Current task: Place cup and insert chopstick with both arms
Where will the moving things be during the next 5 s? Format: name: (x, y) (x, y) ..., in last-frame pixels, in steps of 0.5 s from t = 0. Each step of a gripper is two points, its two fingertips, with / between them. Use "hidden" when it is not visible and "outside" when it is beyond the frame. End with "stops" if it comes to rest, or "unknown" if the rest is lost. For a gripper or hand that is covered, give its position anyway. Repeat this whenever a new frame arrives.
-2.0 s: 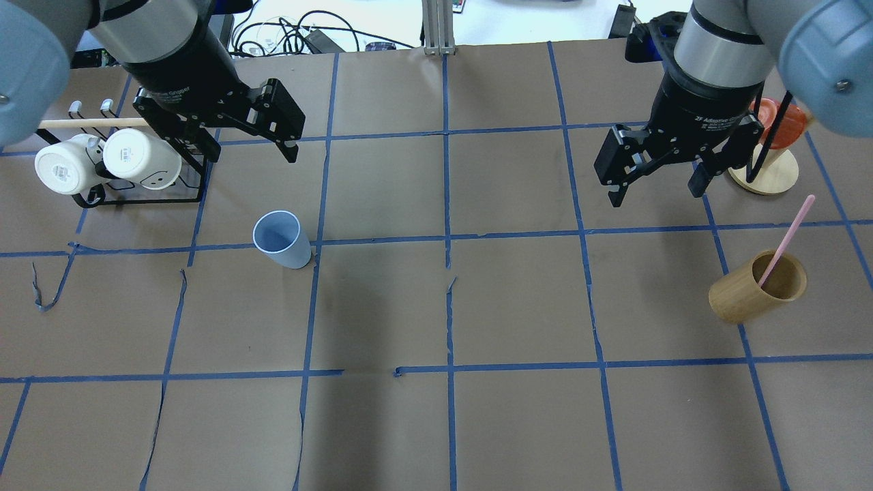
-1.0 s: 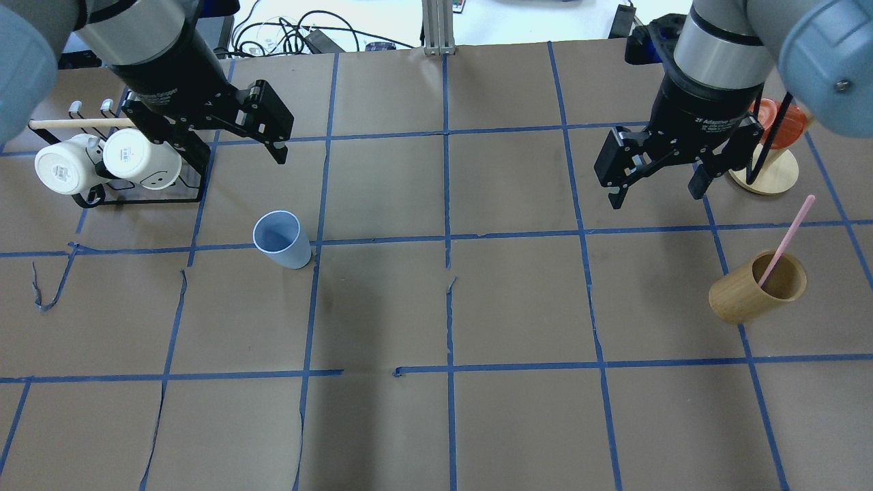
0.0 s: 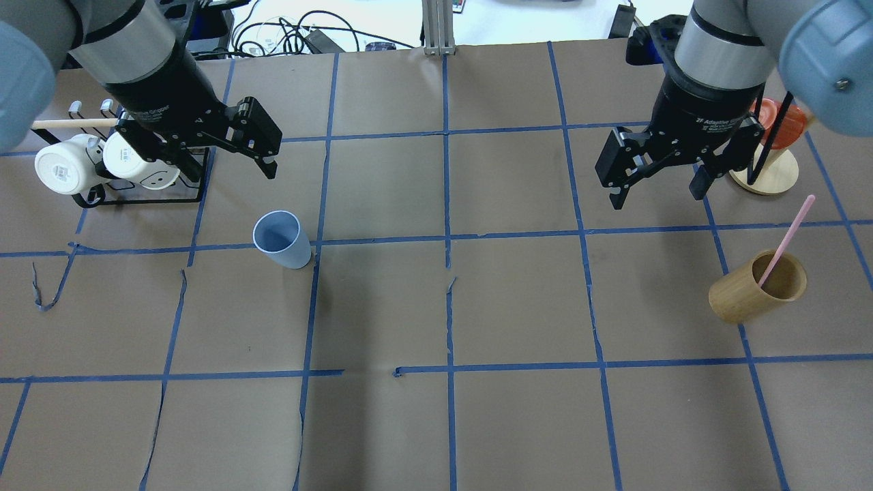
light blue cup: (282, 240) (282, 240) (282, 240) (282, 240) (284, 239) (289, 233) (294, 227) (347, 199) (431, 188) (449, 206) (454, 204)
robot's left gripper: (202, 177)/(271, 173) (202, 180)/(271, 178) (213, 179)/(278, 178) (236, 184)/(295, 183) (264, 208)/(316, 207) (285, 229)/(321, 229) (310, 234)/(312, 234) (375, 178)/(378, 177) (456, 176)/(459, 175) (453, 201)/(469, 196) (440, 162)/(491, 147)
robot's right gripper: (617, 202)/(691, 195) (633, 201)/(706, 192) (654, 198)/(727, 189) (727, 207)/(797, 200) (774, 229)/(837, 224) (789, 239)/(848, 233) (777, 210)/(832, 206) (777, 210)/(817, 209) (784, 213)/(808, 212) (786, 214)/(804, 213) (792, 211)/(797, 210)

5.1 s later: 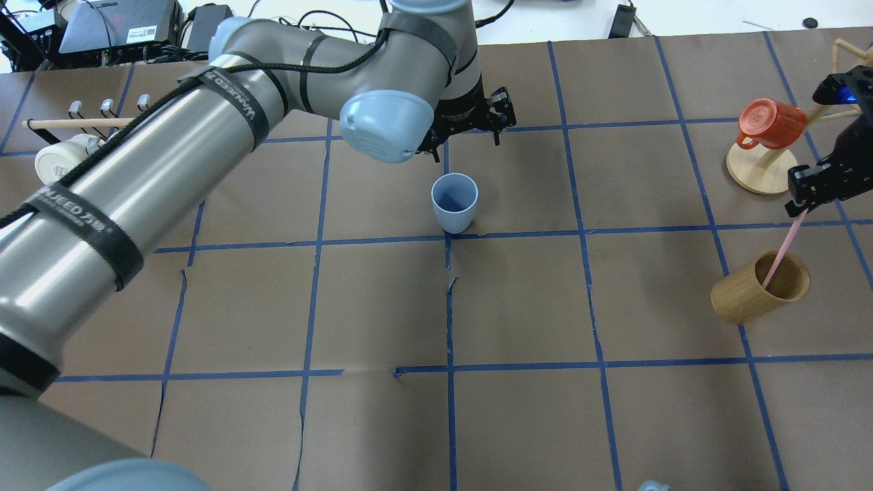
pink chopstick: (783, 250) (790, 242) (796, 208) (717, 156) (528, 135) (487, 140) (456, 147) (457, 157) (464, 178) (475, 195) (477, 199)
robot's left gripper: (438, 156)/(492, 140) (396, 139)/(465, 126) (280, 168)/(353, 167) (243, 183)/(316, 183) (213, 172)/(285, 169) (206, 171)/(277, 166) (204, 170)/(276, 166) (197, 169)/(269, 163) stops
robot's right gripper: (792, 210)/(797, 210) (798, 200)/(803, 199) (835, 148)/(842, 147) (730, 92)/(737, 91) (511, 83)/(518, 83) (462, 93)/(468, 93) (460, 104)/(466, 103) (461, 113)/(467, 113) (453, 113)/(475, 112) (448, 119)/(512, 116) (518, 142)/(588, 139)

